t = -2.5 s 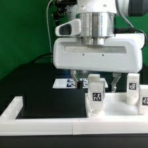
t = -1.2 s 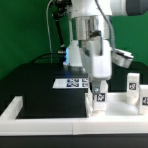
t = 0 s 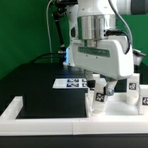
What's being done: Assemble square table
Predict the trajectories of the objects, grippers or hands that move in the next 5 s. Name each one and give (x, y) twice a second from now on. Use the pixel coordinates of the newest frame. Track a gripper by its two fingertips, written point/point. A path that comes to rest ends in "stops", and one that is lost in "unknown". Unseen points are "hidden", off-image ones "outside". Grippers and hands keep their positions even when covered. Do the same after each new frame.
white table leg with tags: (100, 99) (101, 99) (101, 99) (100, 99) (98, 99) stops
gripper: (92, 88)/(108, 94) (90, 89)/(113, 94) (97, 90)/(105, 93) (98, 91)/(98, 94) (99, 91)/(94, 94) (99, 90)/(105, 96) (88, 90)/(111, 94) (94, 91)/(103, 94) (97, 91)/(98, 94) (102, 92)/(96, 95) (99, 90)/(103, 95)

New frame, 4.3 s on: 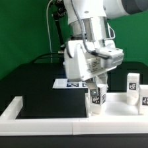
gripper: (102, 92)/(97, 95) (101, 91)/(101, 94) (90, 91)/(107, 94) (91, 93)/(104, 94) (92, 92)/(96, 95) (100, 92)/(95, 96) (99, 91)/(105, 97) (88, 92)/(108, 97) (92, 94)/(101, 96) (93, 93)/(96, 96) (99, 93)/(93, 98)

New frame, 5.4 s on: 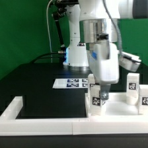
gripper: (99, 91)/(103, 98) (91, 92)/(109, 97) (94, 94)/(105, 96) (96, 93)/(99, 97) (102, 94)/(98, 97) (105, 93)/(96, 99) (102, 92)/(108, 99) (91, 93)/(109, 98) (95, 94)/(101, 97) (97, 94)/(97, 98) (100, 94)/(95, 98)

